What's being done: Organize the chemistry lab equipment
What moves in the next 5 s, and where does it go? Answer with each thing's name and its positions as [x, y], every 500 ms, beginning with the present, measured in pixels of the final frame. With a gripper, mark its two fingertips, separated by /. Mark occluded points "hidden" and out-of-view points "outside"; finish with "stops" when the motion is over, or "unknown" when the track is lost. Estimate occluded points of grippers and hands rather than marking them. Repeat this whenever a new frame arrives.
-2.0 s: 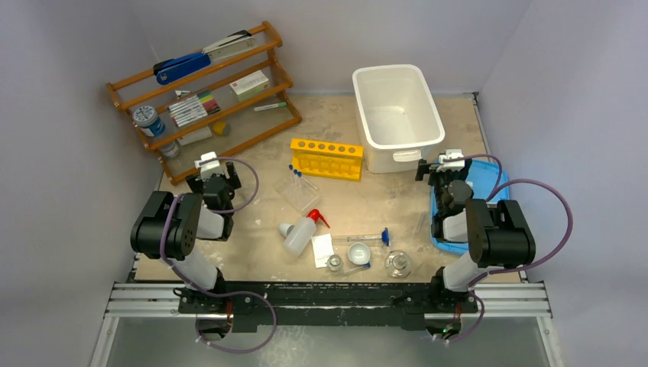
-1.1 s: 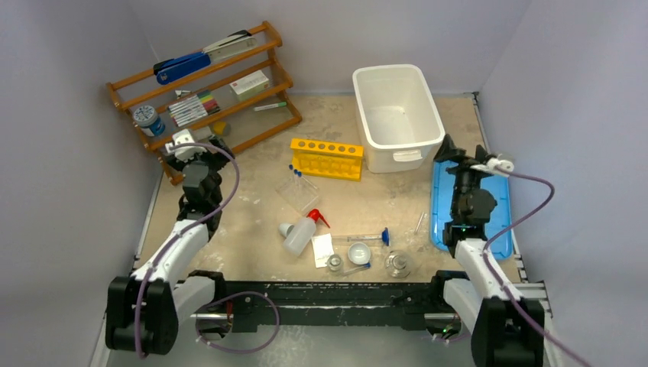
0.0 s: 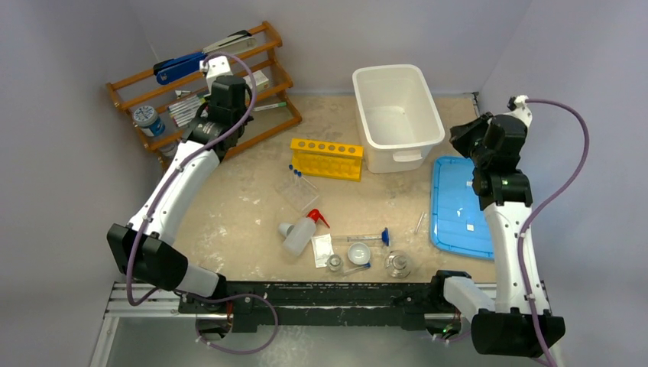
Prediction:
robot's left gripper: [235, 111]/[236, 111] [239, 129]/[249, 127] [258, 139]/[260, 139] [256, 160]/[257, 160] [262, 170]/[263, 170] [270, 176]/[271, 176] [271, 181]/[272, 181] [272, 182]/[273, 181] [268, 189]/[270, 189] [266, 190]/[268, 190] [260, 189]/[261, 188]
robot's right gripper: [453, 129]/[453, 129] [430, 122]/[433, 123] [361, 147]/[361, 147] [338, 172]/[339, 172] [335, 191]/[335, 191] [328, 195]/[328, 195] [326, 202]/[326, 202] [323, 202]/[323, 202] [319, 199]/[319, 199] [314, 197]/[314, 197] [312, 191]/[312, 191]

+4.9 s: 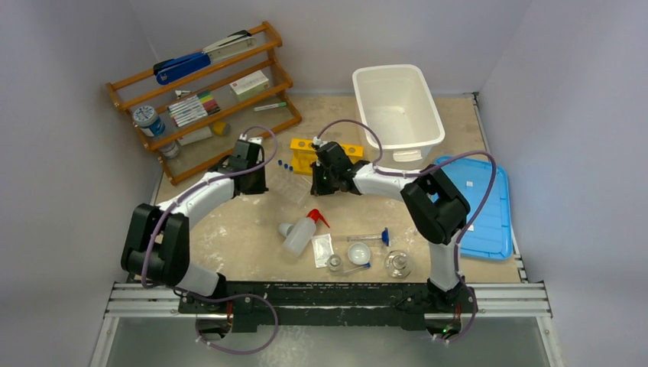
robot's left gripper: [262, 189]/[263, 189] [250, 181]/[251, 181] [253, 177]/[255, 177] [260, 177]/[261, 177] [263, 177]/[264, 177] [261, 181]/[263, 181] [258, 190]/[260, 190] [255, 188]/[256, 188] [237, 178]/[250, 176] [239, 169]/[246, 168] [238, 171]/[248, 169]
robot's right gripper: [313, 192]/[313, 192] [312, 191]/[312, 191] [312, 192]/[312, 192] [311, 190]/[311, 190] [310, 190]/[310, 190] [308, 187]/[308, 187] [305, 183]/[305, 183] [306, 184]/[306, 184] [317, 165]/[323, 164] [329, 173]/[336, 170] [319, 182]/[326, 178]

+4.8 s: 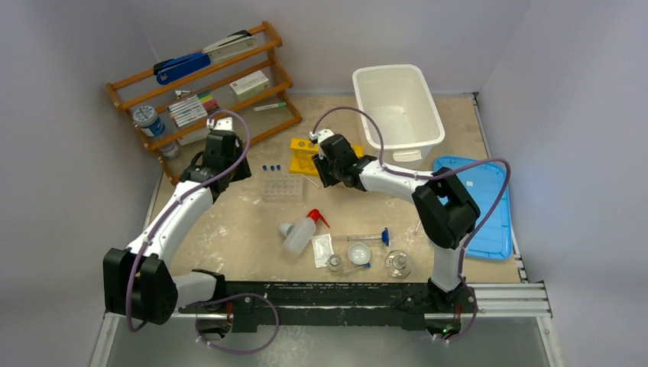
yellow test tube rack: [326, 159] [326, 159] [326, 159] [326, 159] [326, 159] [325, 158] [321, 154] [318, 150] stops
robot's right gripper: [321, 179]/[328, 175] [317, 181]/[323, 177] [318, 153]/[326, 151] [344, 142]/[344, 142] [344, 147]/[344, 147] [341, 147]/[341, 147] [336, 141]/[336, 141] [331, 135]/[331, 135] [329, 137]/[337, 133] [320, 181]/[328, 175] [315, 185]/[322, 179]

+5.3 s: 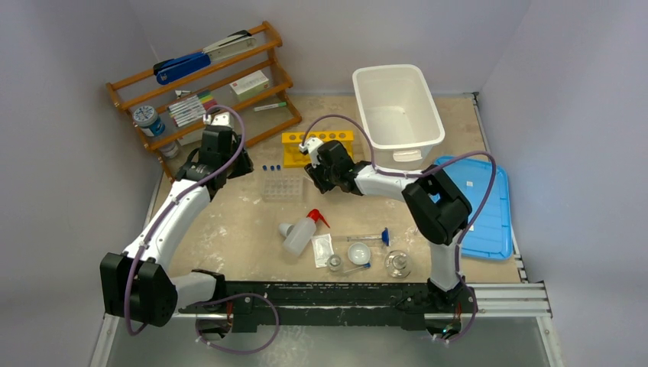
glass test tube: [311, 182] [311, 182] [311, 182] [314, 180] [322, 172] [321, 160] [317, 148] [314, 137] stops
robot's left gripper: [241, 166]/[251, 163] [241, 165]/[251, 163] [241, 166]/[251, 163] [242, 165]/[252, 162] [265, 141]/[272, 139] [287, 127]/[292, 124] [293, 124]/[298, 121] [298, 121]/[304, 117] stops
robot's right gripper: [316, 184]/[322, 179] [318, 182]/[323, 177] [317, 183]/[320, 180] [324, 187]/[325, 185] [330, 177]/[331, 175] [325, 157]/[326, 155] [318, 141]/[320, 139] [313, 140]/[315, 138] stops

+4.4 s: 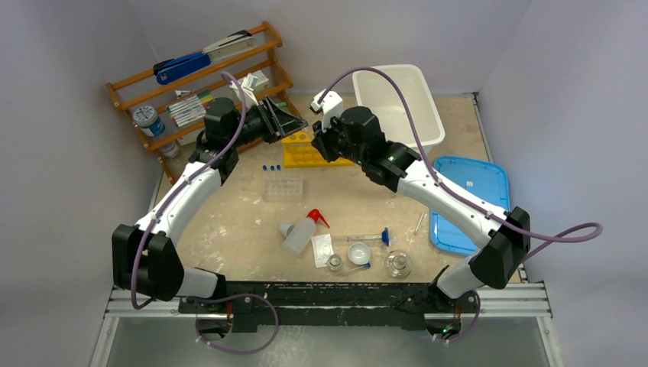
glass test tube: [312, 135] [310, 135] [309, 136] [301, 142] [286, 145] hidden hidden hidden hidden hidden hidden
robot's left gripper: [301, 126]/[306, 122] [302, 124]/[306, 121] [303, 126]/[305, 125] [296, 126]/[299, 125] [281, 140]/[285, 140] [285, 131]/[289, 131] [294, 132]/[298, 132] [295, 129]/[299, 129] [297, 131]/[301, 131] [299, 133]/[303, 133] [296, 135]/[307, 136]
robot's right gripper: [313, 142]/[315, 140] [312, 143]/[314, 141] [312, 145]/[314, 143] [325, 144]/[337, 136] [342, 130]/[356, 126] [341, 150]/[355, 146] [341, 158]/[354, 154] [341, 167]/[354, 162] stops

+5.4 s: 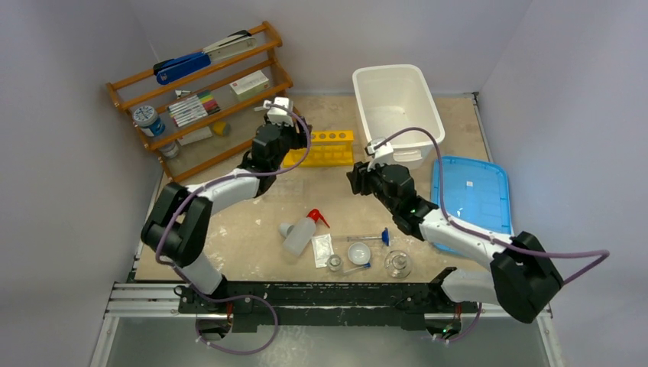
glass test tube: hidden hidden hidden hidden hidden [419, 223] [418, 224] [411, 227] [392, 219] [366, 202] [344, 198]
robot's left gripper: [293, 124]/[311, 126] [303, 156]/[311, 158] [318, 178]/[325, 180] [319, 178]/[326, 180] [320, 177]/[328, 180] [319, 177]/[327, 180] [319, 178]/[326, 180] [319, 177]/[326, 180] [323, 172]/[330, 173] [340, 172]/[344, 174] [343, 170]/[347, 174]
robot's right gripper: [348, 173]/[360, 168] [340, 210]/[352, 204] [389, 194]/[410, 202] [395, 217]/[415, 229] [404, 214]/[425, 230] [409, 207]/[426, 220] [406, 214]/[419, 223] [406, 214]/[406, 215] [397, 201]/[398, 201] [369, 193]/[369, 193] [345, 194]/[346, 194]

